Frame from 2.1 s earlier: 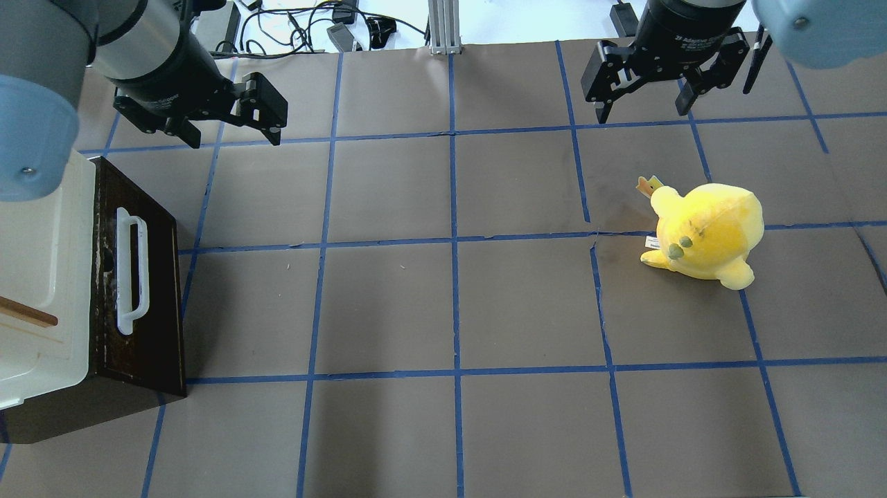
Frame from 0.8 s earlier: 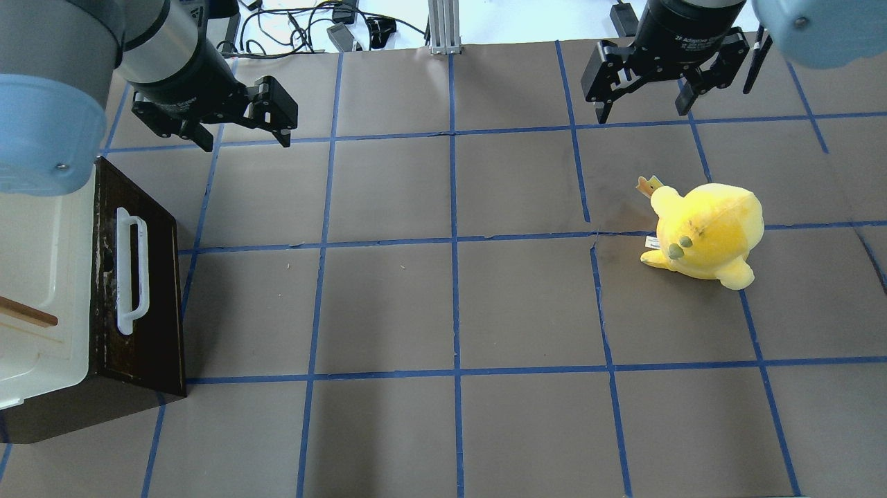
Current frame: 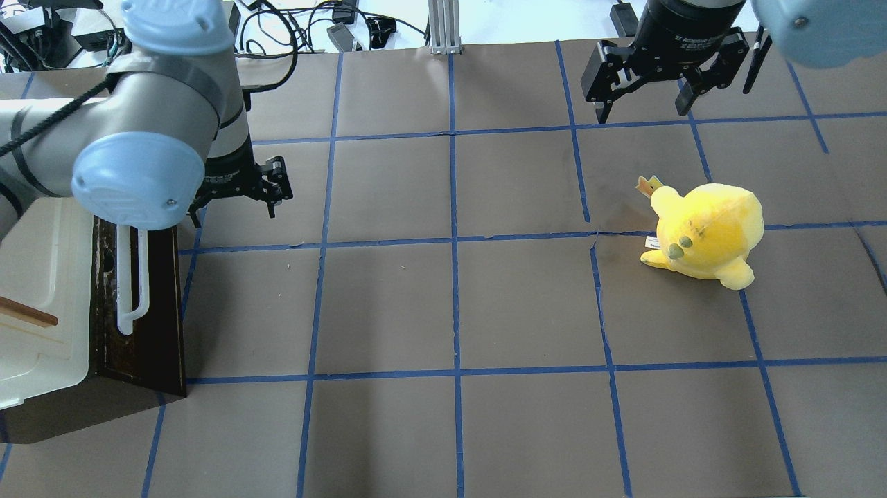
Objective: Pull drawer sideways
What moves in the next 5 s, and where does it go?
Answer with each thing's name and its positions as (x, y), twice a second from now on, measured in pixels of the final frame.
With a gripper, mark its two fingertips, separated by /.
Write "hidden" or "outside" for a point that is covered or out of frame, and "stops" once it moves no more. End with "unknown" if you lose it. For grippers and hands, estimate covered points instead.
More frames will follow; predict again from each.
robot's left gripper: (203, 223)/(269, 213) (174, 246)/(239, 247) (146, 250)/(208, 263) (148, 238)/(203, 259) (146, 237)/(197, 263) (133, 243)/(180, 269) (121, 246)/(167, 272) (119, 249)/(162, 273) (119, 252)/(159, 275) (119, 253)/(157, 275) (113, 256)/(151, 277)

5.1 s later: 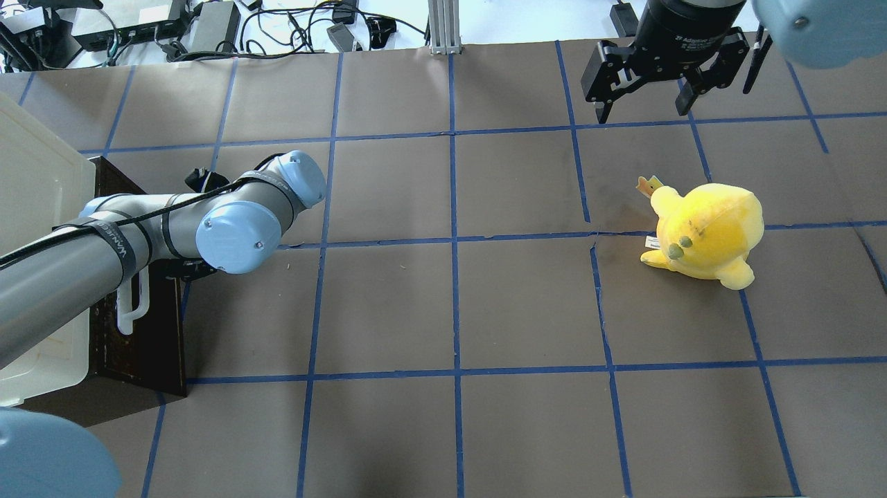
robot's left gripper: (110, 256)/(149, 277) (110, 257)/(149, 278) (119, 252)/(156, 274) (123, 254)/(155, 273) (124, 256)/(153, 273) (124, 257)/(151, 273) (127, 260)/(148, 272) stops

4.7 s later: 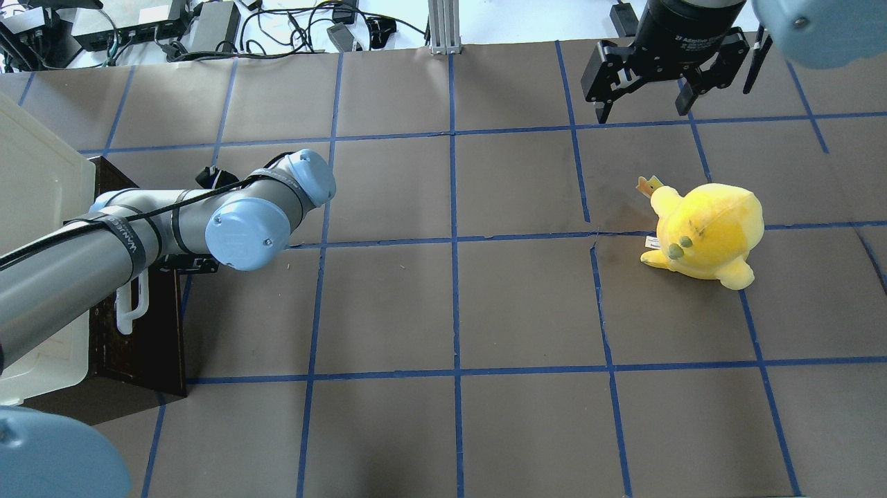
dark wooden drawer with white handle: (105, 279) (107, 277) (109, 275) (114, 275) (122, 273) (128, 273) (137, 269) (138, 267) (141, 267) (145, 267) (149, 266)
robot's left gripper: (130, 262)/(144, 270) (132, 261)/(145, 268) (134, 255)/(147, 263) (141, 253)/(154, 260) (157, 249)/(170, 256) (168, 253)/(181, 260) (177, 247)/(190, 254) (181, 242)/(194, 249) (184, 243)/(197, 250) (192, 241)/(205, 248) (196, 239)/(209, 246)

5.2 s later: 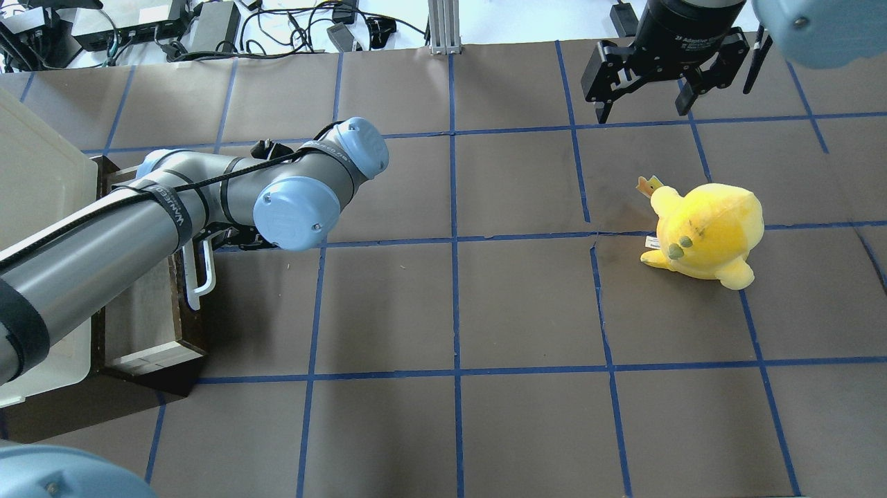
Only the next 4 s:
robot's left gripper: (198, 238)/(211, 245) (202, 237)/(214, 244) (193, 228)/(229, 248) (219, 204)/(280, 223) (247, 176)/(316, 185) (227, 144)/(303, 144) (206, 138)/(277, 127) (179, 147)/(254, 139) (170, 136)/(247, 129)

